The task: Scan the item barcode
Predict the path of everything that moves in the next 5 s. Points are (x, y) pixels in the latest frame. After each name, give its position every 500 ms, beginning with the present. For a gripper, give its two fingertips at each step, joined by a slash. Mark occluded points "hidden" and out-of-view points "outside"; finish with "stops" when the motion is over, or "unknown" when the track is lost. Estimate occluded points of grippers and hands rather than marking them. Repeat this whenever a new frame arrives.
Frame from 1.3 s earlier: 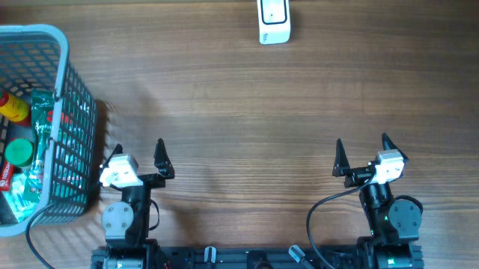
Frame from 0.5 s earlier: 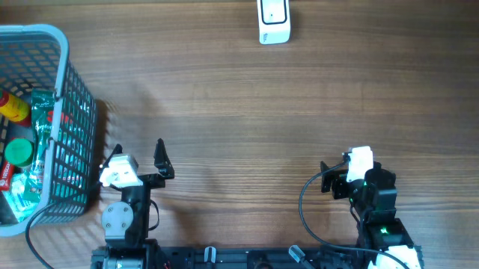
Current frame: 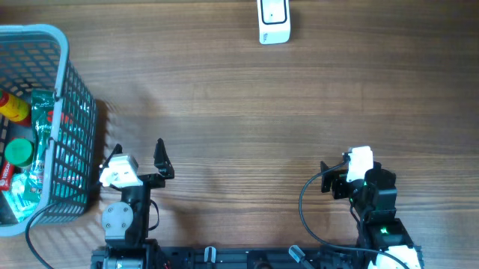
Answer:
robot's left gripper: (121, 145)/(160, 140) (125, 131)/(167, 136) (127, 121)/(171, 132) (87, 89)/(139, 86) (16, 115)/(49, 72) outside outside outside/(4, 136) (13, 176)/(17, 138) (18, 175)/(22, 137) (5, 171)/(8, 131)

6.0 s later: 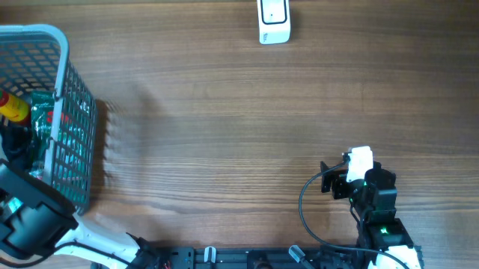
green-lidded jar: hidden hidden (169, 88) (238, 113) (244, 112) (250, 112) stops
robot's left gripper: (23, 169)/(26, 147) outside (159, 90)/(182, 74) (232, 112)/(254, 105) (249, 106)/(270, 100) (232, 100)/(268, 102) (37, 96)/(74, 55) outside/(10, 121) (5, 165)/(27, 130) (35, 157)/(57, 128) (40, 160)/(62, 133)

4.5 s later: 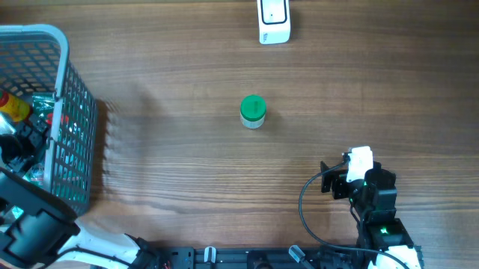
green 3M gloves packet: (46, 143) (48, 143) (48, 143) (36, 122) (25, 101) (81, 106) (155, 116) (212, 125) stops
robot's left gripper: (35, 157)/(57, 128) (40, 160)/(62, 133) (27, 163)/(53, 136) (59, 144)/(59, 144) outside (81, 82)/(81, 82) (163, 97)/(163, 96) (198, 118)/(219, 98) (158, 91)/(185, 62) (5, 131)/(12, 78) (25, 154)/(26, 112)

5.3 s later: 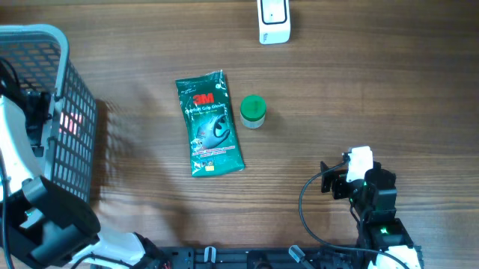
small red and white pack: (70, 123) (68, 124) (52, 120) (31, 113) (66, 101) (149, 83) (213, 100) (226, 106) stops
robot's left gripper: (36, 149)/(43, 111) (54, 144)/(65, 110) (66, 138)/(75, 110) (59, 130)/(64, 117) (11, 93)/(18, 74) (141, 80)/(154, 69) (207, 94)/(222, 85) (201, 99)/(234, 89) (41, 71)/(79, 32) outside outside

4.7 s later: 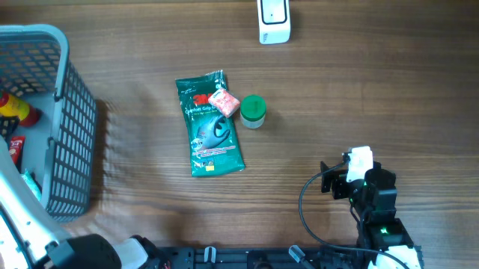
red sauce bottle with yellow label: (15, 108) (15, 108) (15, 108) (15, 108) (15, 108) (15, 109) (15, 113) (7, 89) (114, 46) (252, 46) (288, 87)
robot's left gripper: outside outside outside/(5, 90) outside/(12, 85) outside/(9, 79) outside/(9, 82) outside/(0, 98) outside outside (258, 34)/(276, 33) (295, 82)/(312, 87)

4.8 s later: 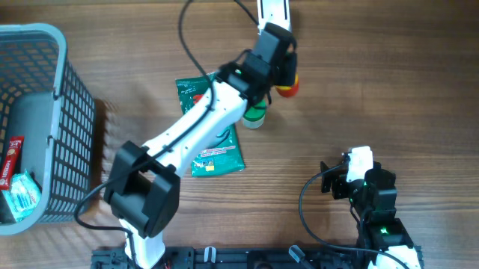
red sauce bottle with yellow label: (286, 80) (292, 98) (297, 117) (299, 122) stops
light teal wipes packet: (22, 196) (22, 196) (22, 196) hidden (22, 196) (22, 196) (22, 196) hidden (171, 93) hidden (266, 161)
red stick sachet: (10, 163) (10, 163) (10, 163) hidden hidden (10, 163) hidden (20, 135) stops
robot's left gripper: (281, 62)/(298, 64) (295, 99)/(317, 108) (250, 17)/(300, 26) outside (9, 182)/(8, 143) (21, 196)/(24, 165) (26, 188)/(26, 188) outside (186, 94)/(186, 94) (270, 152)/(280, 149) (166, 49)/(194, 32)

